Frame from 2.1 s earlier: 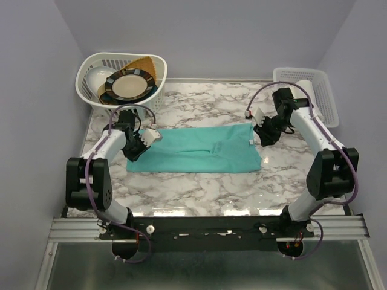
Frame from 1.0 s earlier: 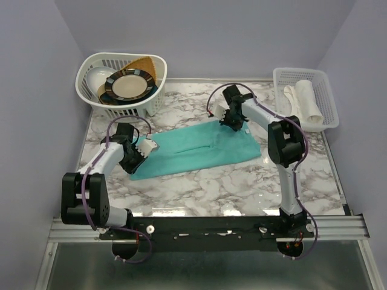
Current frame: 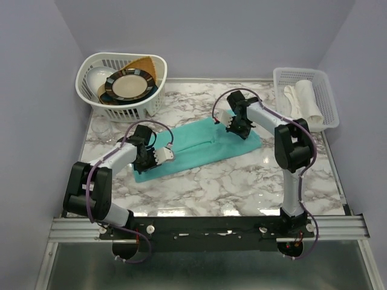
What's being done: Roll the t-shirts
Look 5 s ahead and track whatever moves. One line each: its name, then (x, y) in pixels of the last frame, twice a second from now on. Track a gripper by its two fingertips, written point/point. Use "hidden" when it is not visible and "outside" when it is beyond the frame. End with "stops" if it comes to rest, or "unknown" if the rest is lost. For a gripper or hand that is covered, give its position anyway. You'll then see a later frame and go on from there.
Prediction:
teal t-shirt: (197, 147) (199, 145) (201, 143) (202, 142) (203, 143) (203, 142) (200, 142) (204, 141) stops
robot's left gripper: (146, 170)/(146, 170) (164, 177)/(164, 177) (170, 170)/(170, 170) (167, 180)/(167, 180) (192, 185)/(192, 185) (196, 173)/(196, 173) (191, 185)/(191, 185) (216, 185)/(216, 185) (224, 184)/(224, 184) (191, 119)/(203, 132) (163, 157)/(181, 159)
robot's right gripper: (244, 138)/(244, 138) (236, 117)/(236, 117) (243, 109)/(243, 109) (247, 123)/(247, 123) (238, 107)/(238, 107) (239, 93)/(239, 93) (240, 121)/(240, 121) (230, 115)/(230, 115) (225, 104)/(225, 104) (241, 81)/(254, 69) (229, 150)/(241, 144)

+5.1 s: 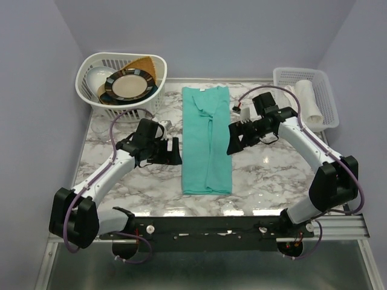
teal t-shirt: (207, 141) (207, 141) (207, 141) (207, 141) (207, 141) (207, 141) (207, 141) (208, 141) (209, 140) (209, 135) (209, 132)
robot's left gripper: (165, 160)/(181, 162) (157, 175)/(172, 172) (170, 184)/(181, 180) (181, 188)/(187, 186) (182, 190)/(187, 188) (183, 190)/(185, 190) (183, 190)/(184, 190) (184, 189)/(184, 189) (187, 184)/(187, 184) (187, 169)/(187, 169) (187, 169)/(187, 169)
robot's right gripper: (228, 153)/(239, 148) (227, 168)/(239, 168) (227, 175)/(237, 177) (228, 185)/(236, 189) (227, 191)/(234, 194) (226, 191)/(232, 194) (228, 191)/(232, 193) (231, 191)/(231, 191) (236, 189)/(236, 189) (237, 177)/(237, 177) (236, 174)/(236, 174)

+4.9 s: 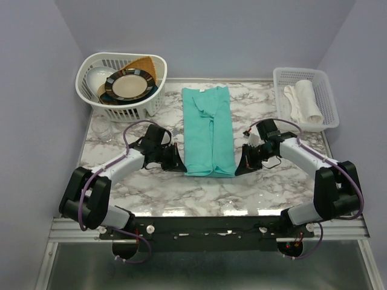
robot's left gripper: (186, 170)/(186, 170) (185, 162)/(185, 162) (186, 155)/(186, 155) (180, 154)/(188, 152) (189, 155)/(189, 155) (193, 152)/(196, 153) (183, 141)/(191, 147) (191, 162)/(191, 177) (192, 167)/(192, 168) (196, 165)/(196, 165) (194, 164)/(194, 164)
robot's right gripper: (236, 173)/(236, 173) (234, 167)/(234, 167) (232, 159)/(232, 159) (230, 154)/(234, 155) (232, 150)/(234, 149) (224, 146)/(224, 146) (226, 142)/(230, 137) (230, 149)/(234, 139) (234, 161)/(238, 150) (228, 177)/(229, 163) (219, 181)/(220, 166)

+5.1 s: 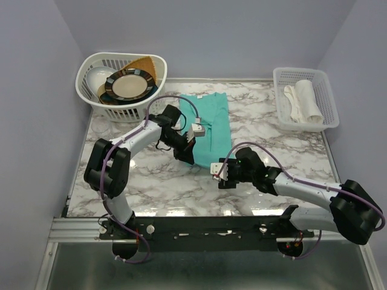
teal t-shirt: (206, 130) (205, 133) (204, 136) (204, 139) (204, 139) (204, 138) (205, 140) (205, 141) (203, 138) (202, 136) (201, 135)
robot's left gripper: (194, 163)/(194, 163) (192, 166)/(192, 166) (183, 165)/(185, 178) (187, 164)/(189, 179) (191, 165)/(191, 175) (192, 174)/(192, 174) (191, 173)/(191, 173) (188, 168)/(188, 168) (187, 166)/(187, 166) (175, 150)/(178, 154) (180, 166)/(181, 182)
robot's right gripper: (219, 180)/(219, 165) (216, 173)/(217, 161) (216, 167)/(216, 167) (218, 171)/(218, 171) (218, 172)/(218, 172) (222, 170)/(222, 170) (223, 173)/(223, 173) (221, 167)/(221, 167) (218, 163)/(218, 163) (215, 160)/(215, 160) (215, 160)/(215, 160)

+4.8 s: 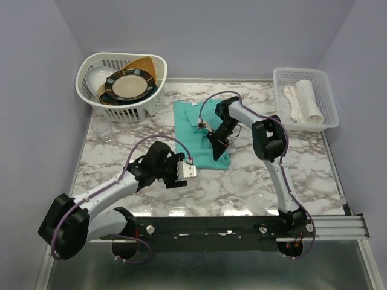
robot's left gripper: (181, 164)/(183, 180) (184, 159)/(185, 172) (188, 164)/(188, 164) (190, 161)/(190, 161) (190, 156)/(190, 156) (191, 159)/(191, 159) (189, 155)/(189, 155) (179, 155)/(182, 168) (184, 152)/(186, 167) (186, 161)/(187, 166) (187, 161)/(187, 161)
robot's right gripper: (215, 160)/(215, 160) (215, 160)/(215, 160) (215, 161)/(215, 160) (236, 154)/(237, 147) (224, 172)/(223, 160) (218, 168)/(217, 154) (217, 161)/(217, 156) (216, 152)/(216, 152) (216, 152)/(216, 152) (217, 154)/(217, 154) (221, 161)/(221, 161)

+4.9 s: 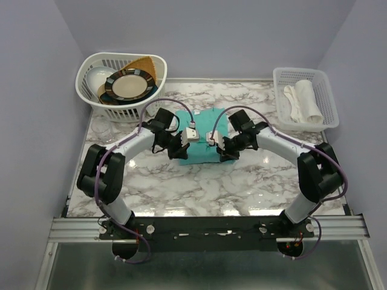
teal t-shirt: (204, 137) (204, 144) (204, 144) (204, 145) (205, 145) (206, 145) (207, 144) (206, 145) (205, 147) (203, 147) (201, 146)
robot's left gripper: (187, 157)/(187, 157) (184, 166)/(184, 166) (185, 160)/(185, 160) (176, 154)/(177, 159) (181, 164)/(181, 182) (188, 161)/(188, 169) (193, 162)/(193, 162) (194, 167)/(194, 167) (195, 168)/(195, 168) (192, 163)/(192, 165) (182, 152)/(186, 170)
robot's right gripper: (221, 159)/(221, 159) (220, 168)/(220, 168) (219, 164)/(219, 164) (220, 165)/(220, 165) (220, 165)/(220, 165) (220, 165)/(220, 165) (223, 159)/(224, 155) (234, 175)/(233, 155) (224, 170)/(223, 150) (220, 164)/(219, 156) (219, 158)/(219, 157)

